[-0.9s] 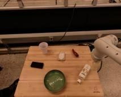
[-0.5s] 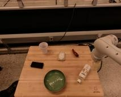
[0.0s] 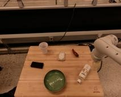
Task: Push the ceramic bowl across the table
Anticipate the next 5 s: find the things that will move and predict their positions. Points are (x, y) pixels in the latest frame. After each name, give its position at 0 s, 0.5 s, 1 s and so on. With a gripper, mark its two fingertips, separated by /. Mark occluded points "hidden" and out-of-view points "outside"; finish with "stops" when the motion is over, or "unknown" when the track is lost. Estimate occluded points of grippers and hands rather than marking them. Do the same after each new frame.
robot's right gripper: (93, 70)/(90, 56) (93, 70)/(90, 56) (91, 71)/(88, 57) (87, 73)/(83, 59) (81, 76)/(77, 63) (81, 78)/(76, 65) (81, 79)/(76, 66) (80, 80)/(75, 67) (79, 80)/(75, 69) (77, 78)/(75, 73) (74, 77)/(74, 76)

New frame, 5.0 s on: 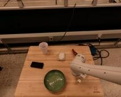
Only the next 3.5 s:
green ceramic bowl: (55, 81) (55, 81) (55, 81) (54, 81) (51, 82) (50, 82) (48, 83) (48, 83)
robot's right gripper: (74, 77)/(74, 76) (72, 78)/(72, 77) (69, 79)/(69, 78) (66, 80)/(66, 79) (64, 81)/(63, 79) (62, 81)/(62, 80) (61, 81)/(60, 80) (60, 81)/(59, 80)

